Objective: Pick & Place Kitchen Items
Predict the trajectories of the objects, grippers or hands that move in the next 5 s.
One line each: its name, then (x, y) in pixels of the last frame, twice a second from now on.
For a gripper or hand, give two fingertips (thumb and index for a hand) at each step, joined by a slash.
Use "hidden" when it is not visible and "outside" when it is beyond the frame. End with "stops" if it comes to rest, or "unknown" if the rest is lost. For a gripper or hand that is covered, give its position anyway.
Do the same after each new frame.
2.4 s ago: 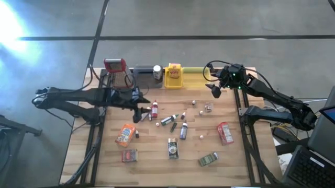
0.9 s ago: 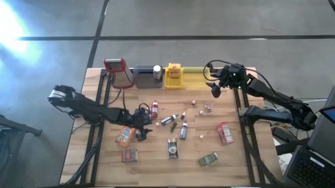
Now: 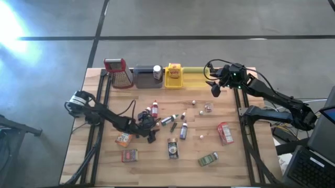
small white bead: (158, 124) (158, 124) (158, 124) (158, 124) (158, 124) (158, 123) (160, 115) (165, 108) (167, 100) (168, 93) (170, 87)
robot's left gripper: (157, 122)/(160, 129) (157, 121)/(159, 127) (157, 123)/(159, 126) (157, 124)/(158, 127) (157, 124)/(158, 127) (160, 124)/(160, 128) (161, 116)/(162, 119) (167, 107)/(168, 110) (167, 99)/(168, 103) (169, 95)/(170, 98) (171, 87)/(172, 91)
robot's right gripper: (206, 81)/(209, 76) (206, 82)/(209, 75) (206, 82)/(209, 75) (206, 81)/(209, 76) (206, 82)/(209, 75) (204, 84)/(208, 78) (202, 88)/(203, 82) (200, 90)/(201, 83) (197, 92)/(199, 85) (198, 93)/(198, 86) (192, 92)/(192, 83)

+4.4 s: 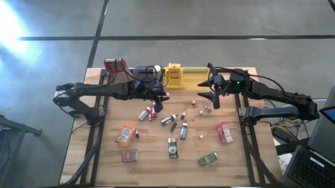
small white bead: (167, 95) (169, 87) (176, 88) (183, 88) (188, 89) (189, 89) (189, 89) (189, 89) (189, 89) (194, 81) (198, 73)
robot's left gripper: (168, 95)/(169, 98) (170, 87)/(171, 91) (179, 92)/(179, 95) (187, 91)/(187, 94) (190, 91)/(190, 94) (191, 90)/(191, 93) (191, 90)/(191, 93) (191, 90)/(191, 93) (188, 87)/(188, 95) (170, 81)/(172, 90) (160, 79)/(163, 88)
robot's right gripper: (198, 93)/(198, 86) (193, 92)/(193, 83) (189, 91)/(189, 83) (189, 94)/(189, 86) (189, 93)/(189, 86) (188, 92)/(188, 87) (188, 90)/(188, 88) (188, 90)/(188, 88) (188, 90)/(188, 88) (195, 86)/(195, 84) (197, 74)/(198, 72)

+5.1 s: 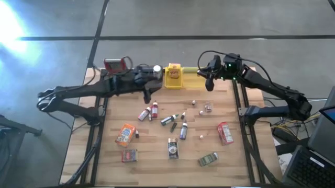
robot's left gripper: (157, 79)/(160, 87) (148, 78)/(151, 87) stops
robot's right gripper: (197, 72)/(198, 71) (191, 67)/(191, 66) (185, 66)/(186, 65) (185, 67)/(186, 65) (184, 68)/(185, 67) (184, 70)/(185, 69) stops

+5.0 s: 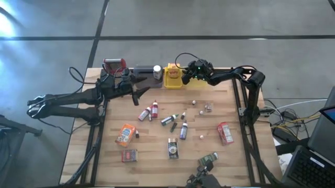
robot's right gripper: (182, 71)/(184, 69) (185, 60)/(187, 58) (205, 54)/(206, 53) (216, 61)/(217, 60) (211, 73)/(211, 72) (203, 84)/(203, 82) (203, 82)/(205, 80) (212, 88)/(216, 86) (212, 97)/(218, 94) (219, 106)/(225, 103) (224, 117)/(232, 114)

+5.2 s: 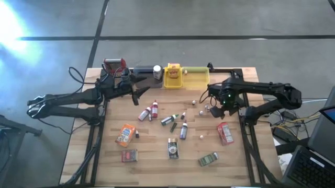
red carton: (226, 134) (226, 134) (226, 134) (226, 134) (225, 134) (225, 134) (220, 131) (212, 125) (199, 110) (184, 91) (176, 81)
robot's right gripper: (222, 119)/(230, 116) (219, 123)/(227, 120) (219, 126)/(226, 122) (219, 129)/(225, 125) (219, 129)/(224, 126) (220, 129)/(224, 126) (219, 129)/(223, 126) (210, 121)/(213, 119) (199, 104)/(201, 101) (186, 85)/(187, 81) (176, 75)/(177, 71)

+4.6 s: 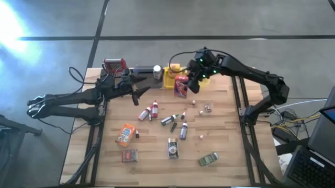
red carton: (181, 87) (175, 80) (172, 73) (173, 71) (174, 74) (174, 76) stops
human hand: outside outside outside (206, 184)/(207, 177) (205, 183)/(206, 176) (204, 183)/(203, 175) (202, 182)/(198, 174) (202, 182)/(199, 172) outside outside outside
robot's right gripper: (183, 82)/(184, 78) (175, 74)/(176, 70) (173, 71)/(173, 67) (175, 70)/(175, 65) (175, 74)/(175, 69) (176, 75)/(176, 71) (176, 76)/(176, 72) (175, 76)/(175, 69) (175, 72)/(176, 64) (180, 66)/(181, 62) (189, 74)/(189, 74)

